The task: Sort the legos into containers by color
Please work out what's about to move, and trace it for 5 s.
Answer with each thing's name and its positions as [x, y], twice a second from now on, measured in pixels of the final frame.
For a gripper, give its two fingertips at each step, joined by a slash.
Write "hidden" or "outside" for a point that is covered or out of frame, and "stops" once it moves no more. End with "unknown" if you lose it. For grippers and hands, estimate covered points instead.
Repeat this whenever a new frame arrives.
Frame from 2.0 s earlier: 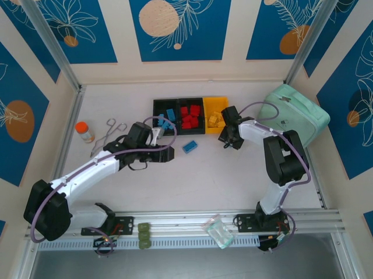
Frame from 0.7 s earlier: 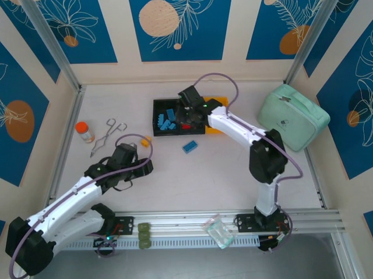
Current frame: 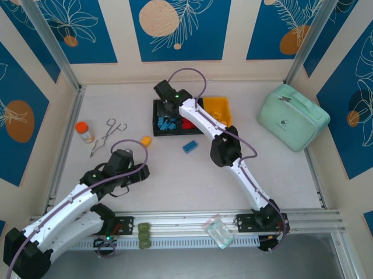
robot's left gripper: [133, 175]/[146, 170] [134, 175]/[146, 170] [140, 173]/[153, 170] [145, 170]/[158, 167] [145, 170]/[157, 167] [146, 171]/[158, 168] [148, 170]/[159, 167] [144, 170]/[156, 167] [140, 175]/[152, 171] stops
robot's right gripper: [164, 113]/[170, 113] [163, 113]/[173, 113] [170, 119]/[183, 119] [182, 142]/[199, 144] [183, 148]/[199, 152] [189, 149]/[197, 151] [192, 151]/[198, 152] [174, 131]/[179, 131] [164, 118]/[169, 119] stops

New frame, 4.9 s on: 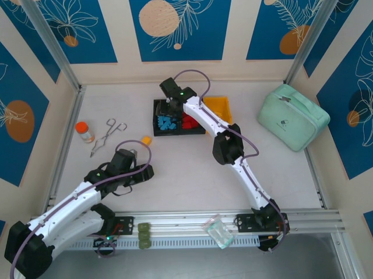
robot's left gripper: [138, 176]/[151, 171] [137, 163]/[150, 159] [137, 149]/[150, 146] [136, 141]/[149, 139] [137, 143]/[150, 142] [138, 145]/[149, 144] [140, 144]/[146, 144] [144, 143]/[150, 143] [182, 137]/[188, 137] [207, 120]/[212, 120] [214, 115]/[219, 116]
robot's right gripper: [161, 114]/[170, 115] [170, 119]/[180, 120] [186, 144]/[196, 145] [195, 161]/[205, 161] [200, 167]/[211, 168] [203, 166]/[213, 168] [202, 166]/[213, 168] [206, 164]/[216, 166] [224, 161]/[234, 166] [230, 166]/[240, 171] [230, 168]/[240, 173]

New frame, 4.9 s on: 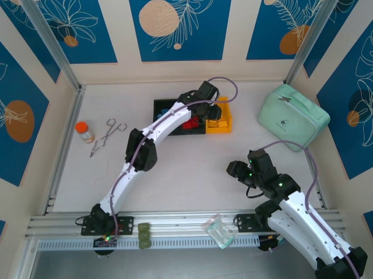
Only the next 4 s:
robot's left gripper: [213, 115]/[218, 116] [218, 112]/[225, 113] [218, 112]/[228, 113] [204, 112]/[216, 115] [156, 124]/[170, 126] [114, 135]/[135, 134] [109, 133]/[130, 133] stops
robot's right gripper: [230, 168]/[240, 173] [231, 169]/[241, 174] [230, 169]/[240, 175] [224, 165]/[235, 170] [208, 151]/[223, 153] [219, 130]/[240, 133] [241, 137]/[263, 139] [238, 131]/[257, 131] [238, 131]/[257, 131]

